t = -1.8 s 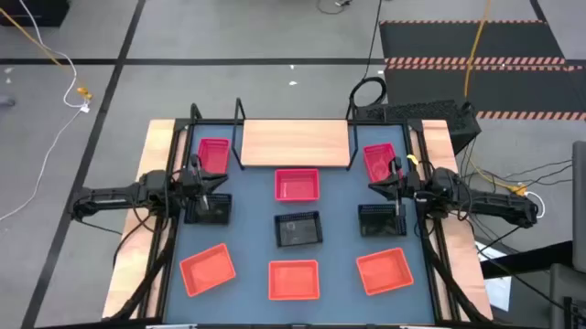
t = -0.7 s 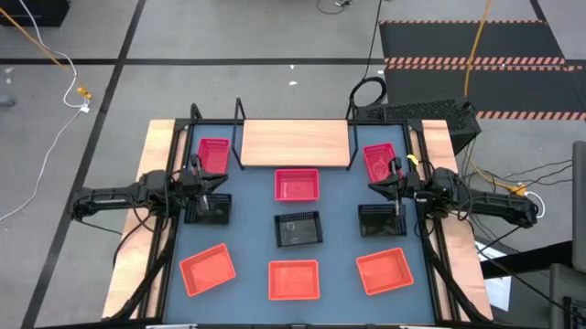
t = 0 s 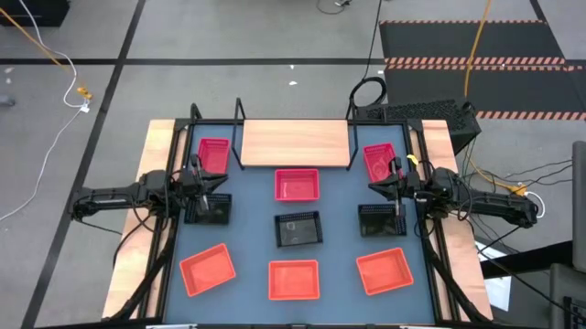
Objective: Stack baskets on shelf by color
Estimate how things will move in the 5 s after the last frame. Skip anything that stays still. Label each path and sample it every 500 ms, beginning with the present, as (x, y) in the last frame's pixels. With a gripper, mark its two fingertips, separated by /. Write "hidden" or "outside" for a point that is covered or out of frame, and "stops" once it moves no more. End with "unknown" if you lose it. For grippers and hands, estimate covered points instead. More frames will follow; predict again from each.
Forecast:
pink plastic basket: (382, 164) (382, 164) (382, 164) (382, 164) (382, 164) (382, 164) (382, 164) (382, 164) (381, 161) (387, 156) (382, 99)
robot's right gripper: (368, 187)/(368, 187) (368, 187)/(368, 187) (368, 187)/(368, 187) (372, 184)/(372, 183) (363, 179)/(364, 175) (347, 182)/(349, 170) (367, 182)/(368, 172) (380, 187)/(380, 176) (380, 183)/(381, 175) (381, 178)/(381, 177) (383, 116)/(383, 115)

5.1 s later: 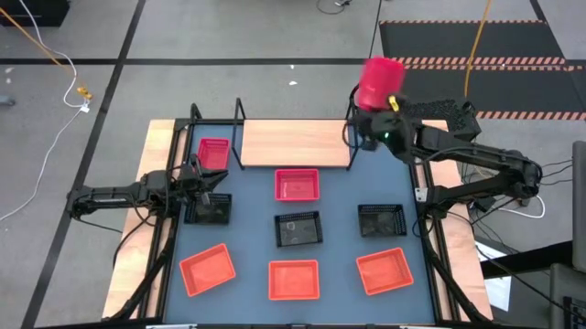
pink plastic basket: (380, 85) (325, 113) (330, 135) (332, 138) stops
black plastic basket: (382, 220) (382, 220) (382, 220) (382, 220) (382, 220) (380, 220) (378, 220) (374, 219) (371, 219) (373, 219) (353, 179)
robot's left gripper: (227, 171)/(228, 173) (227, 171)/(228, 173) (228, 171)/(228, 173) (228, 171)/(228, 173) (225, 168)/(226, 170) (221, 163)/(221, 165) (219, 159)/(220, 161) (223, 162)/(223, 164) stops
robot's right gripper: (368, 107)/(368, 106) (322, 134)/(322, 134) (324, 156)/(324, 155) (324, 159)/(324, 154) (332, 158)/(335, 149) (354, 205)/(359, 198) (352, 220)/(357, 215) (351, 223)/(356, 218) (344, 218)/(348, 213) (346, 225)/(350, 220) (364, 214)/(364, 214)

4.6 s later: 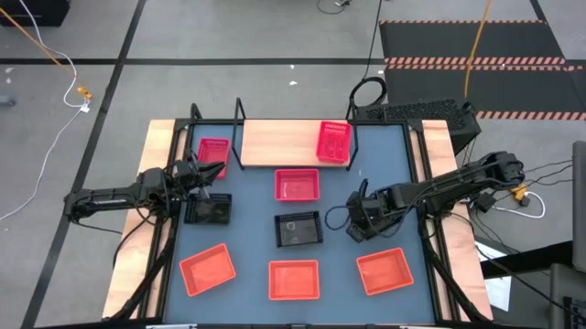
black plastic basket: (374, 218) (347, 169) (321, 120) (308, 110) (303, 126) (299, 139) stops
robot's right gripper: (350, 226)/(354, 220) (367, 203)/(367, 203) (332, 120)/(332, 120) (288, 139)/(288, 139) (288, 154)/(288, 154) (290, 157)/(290, 157) (290, 155)/(291, 154) (289, 157)/(291, 152) (296, 151)/(298, 145) (329, 207)/(329, 201) (347, 257)/(347, 252)

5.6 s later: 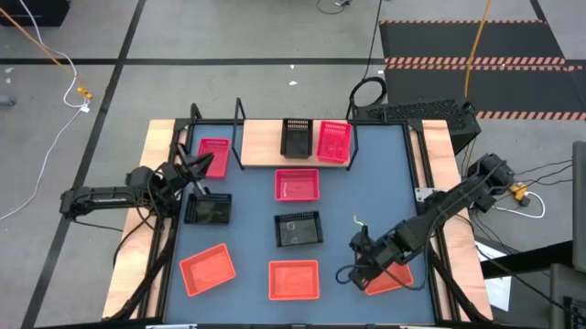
orange plastic basket: (385, 271) (388, 270) (390, 260) (365, 213) (304, 139) (264, 122) (260, 133) (263, 136) stops
robot's right gripper: (356, 275)/(359, 271) (359, 273)/(363, 269) (374, 267)/(374, 267) (358, 229)/(358, 229) (293, 155)/(293, 155) (256, 142)/(256, 141) (255, 149)/(255, 149) (260, 153)/(260, 153) (258, 156)/(260, 149) (265, 152)/(266, 145) (284, 136)/(285, 129)

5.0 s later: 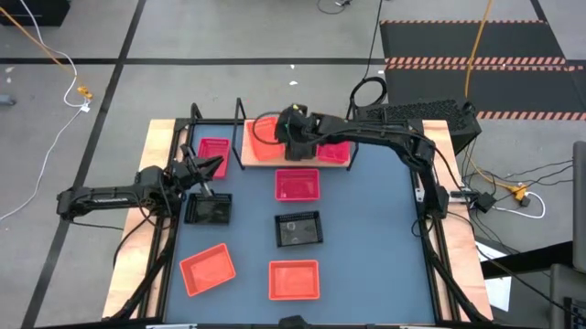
pink plastic basket: (297, 185) (297, 185) (297, 185) (297, 185) (297, 185) (297, 185) (297, 185) (297, 185) (298, 185) (300, 185) (297, 172)
robot's left gripper: (222, 157)/(223, 159) (222, 156)/(223, 158) (222, 156)/(223, 158) (222, 156)/(222, 158) (223, 156)/(224, 158) (241, 153)/(242, 155) (259, 136)/(260, 138) (275, 153)/(276, 155) (277, 165)/(278, 167) (274, 165)/(275, 167) (272, 178)/(272, 180)
robot's right gripper: (284, 136)/(285, 129) (279, 143)/(280, 137) (280, 147)/(281, 140) (301, 164)/(302, 157) (318, 187)/(318, 179) (320, 195)/(316, 187) (327, 192)/(324, 185) (330, 196)/(326, 190) (322, 183)/(317, 179) (315, 190)/(313, 188) (306, 199)/(306, 199)

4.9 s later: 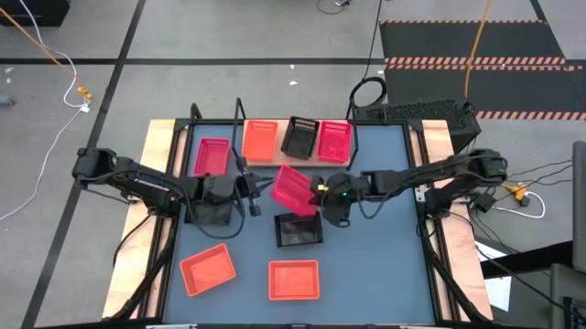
pink plastic basket: (296, 190) (311, 131) (329, 123) (331, 128) (333, 134) stops
robot's right gripper: (308, 202)/(308, 202) (311, 140)/(311, 140) (327, 147)/(327, 147) (331, 151)/(331, 151) (332, 150)/(333, 146) (331, 152)/(333, 145) (316, 136)/(319, 129) (287, 145)/(289, 138) (288, 152)/(289, 145) (301, 162)/(302, 156) (328, 201)/(323, 195)

